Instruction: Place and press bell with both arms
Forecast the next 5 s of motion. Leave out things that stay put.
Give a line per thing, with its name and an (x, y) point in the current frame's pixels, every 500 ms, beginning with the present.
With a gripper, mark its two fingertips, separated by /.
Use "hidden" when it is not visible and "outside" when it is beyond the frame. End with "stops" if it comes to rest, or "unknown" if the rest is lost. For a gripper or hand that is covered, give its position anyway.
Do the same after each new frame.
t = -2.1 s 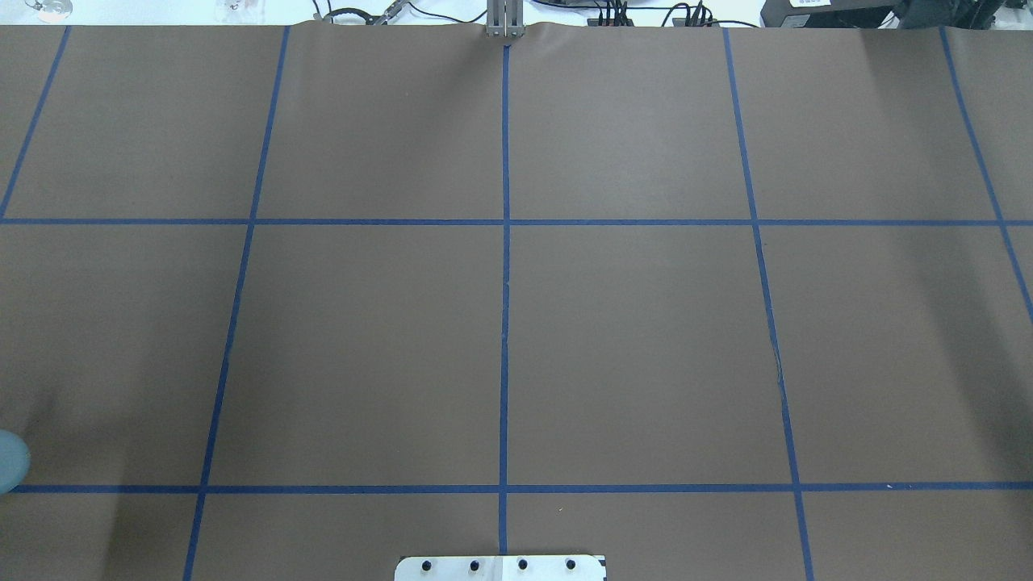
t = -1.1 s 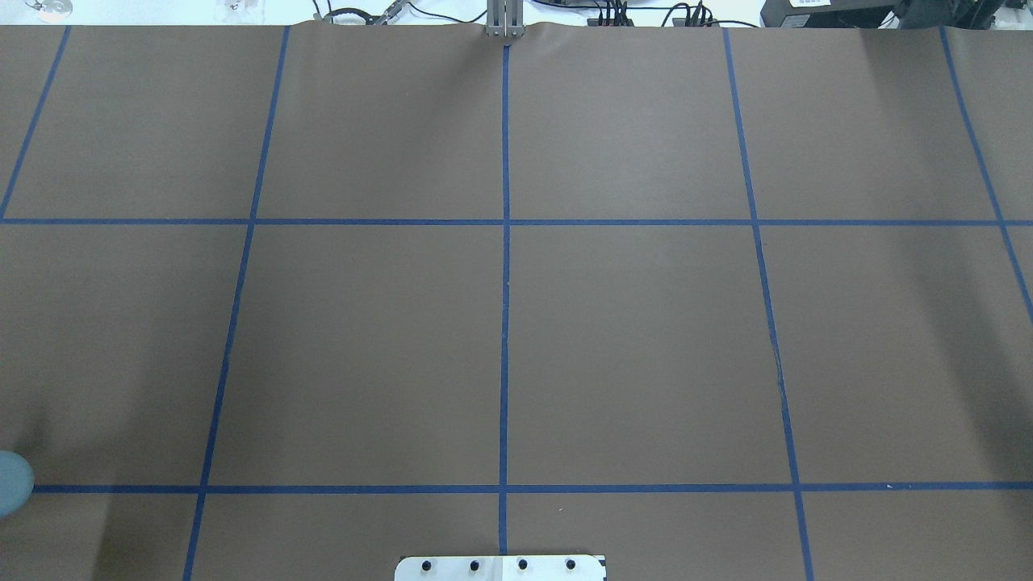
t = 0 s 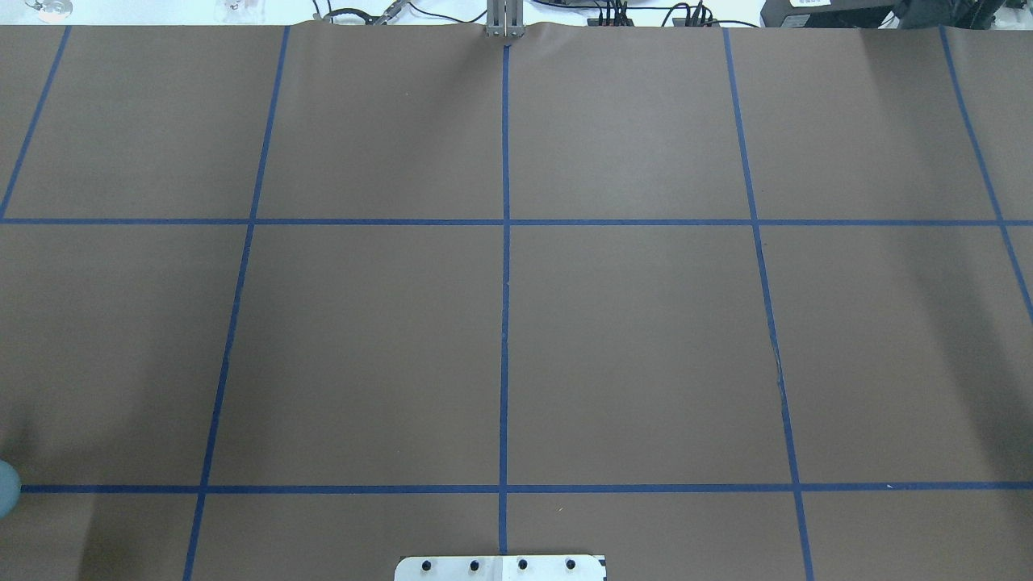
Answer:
light blue call bell: hidden hidden hidden hidden hidden hidden hidden (295, 147) (385, 154) (451, 165) (493, 198)
robot's left gripper: outside outside outside outside outside outside (70, 172)/(122, 150) (254, 153)/(301, 135) (370, 152)/(413, 144) (435, 153)/(477, 155) (489, 185)/(528, 192)

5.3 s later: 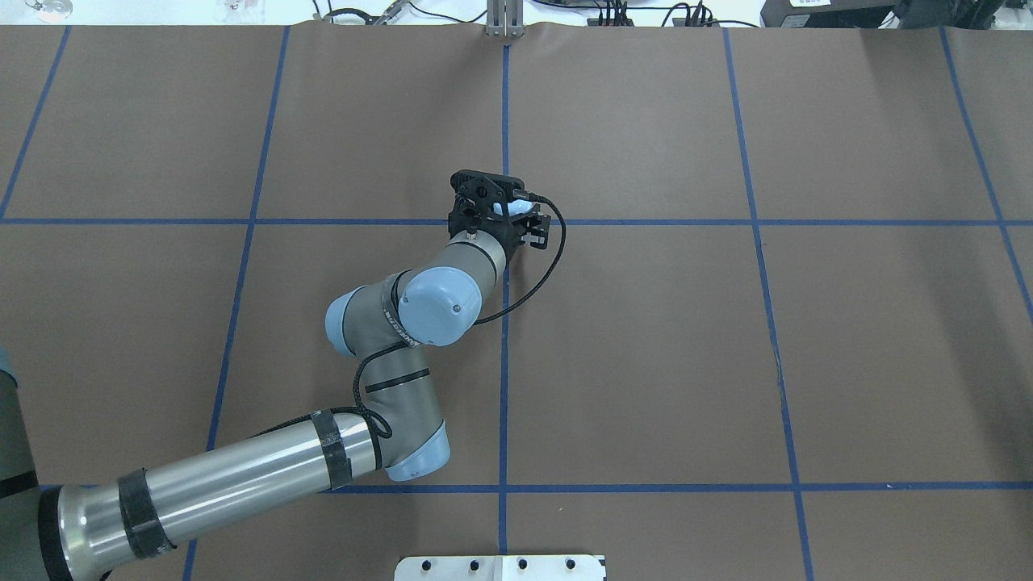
light blue call bell: (513, 216) (520, 232) (526, 248) (529, 255) stops
robot's left gripper: (497, 201)/(536, 208) (507, 223)/(545, 231) (512, 231)/(550, 240) (519, 237)/(556, 246) (515, 238)/(557, 248) (518, 223)/(574, 235) (484, 176)/(541, 187) (405, 130)/(462, 144) (288, 99)/(343, 117) (114, 70)/(170, 96) outside/(27, 89)
robot's right gripper: outside outside outside outside outside outside outside (907, 123)/(967, 129) (757, 144)/(821, 154) (637, 193)/(702, 204) (567, 230)/(631, 239)

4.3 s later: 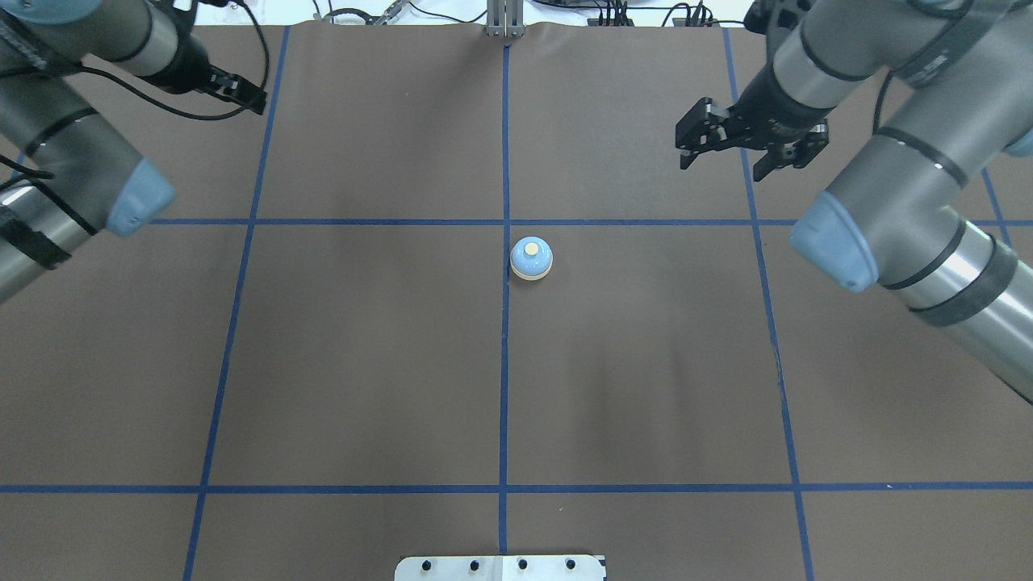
robot's left gripper: (207, 88)/(262, 109) (25, 50)/(84, 83) outside outside outside outside outside outside outside outside outside
robot's right gripper: (685, 169)/(751, 180) (603, 220)/(668, 229) (527, 232)/(586, 241) (522, 244)/(547, 247) (532, 245)/(532, 245) (526, 242)/(526, 242) (530, 245)/(530, 245) (529, 246)/(529, 246) (519, 231)/(520, 231) (574, 218)/(617, 221) (728, 218)/(793, 212)

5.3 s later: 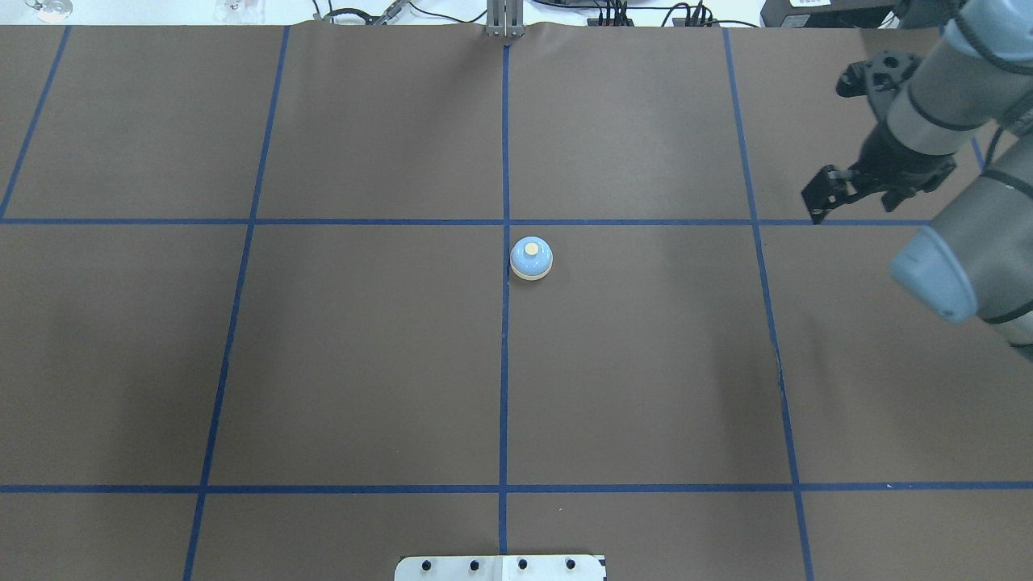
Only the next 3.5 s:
robot's right gripper: (808, 223)/(873, 212) (992, 225)/outside outside outside outside outside stops

